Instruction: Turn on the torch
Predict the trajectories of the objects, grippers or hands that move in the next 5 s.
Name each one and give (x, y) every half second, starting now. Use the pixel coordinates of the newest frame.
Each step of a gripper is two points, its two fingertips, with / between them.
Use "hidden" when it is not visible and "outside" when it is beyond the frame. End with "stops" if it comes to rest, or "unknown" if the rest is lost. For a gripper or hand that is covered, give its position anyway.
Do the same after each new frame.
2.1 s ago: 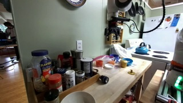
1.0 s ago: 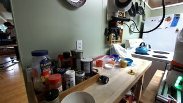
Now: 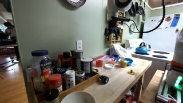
gripper: (116, 40)/(109, 41) (116, 40)/(109, 41) (115, 40)/(108, 41) (114, 40)/(107, 40) (109, 47)/(103, 50) (107, 48)/(102, 51) (107, 57)/(101, 61) (106, 67)/(104, 69) (103, 73)/(103, 73) (101, 73)/(101, 73) (101, 74)/(101, 74)

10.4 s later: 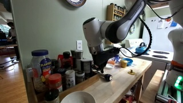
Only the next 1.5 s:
gripper: (102, 72)/(102, 72) (102, 68)/(102, 68) (104, 58)/(100, 61) (107, 47)/(100, 52)

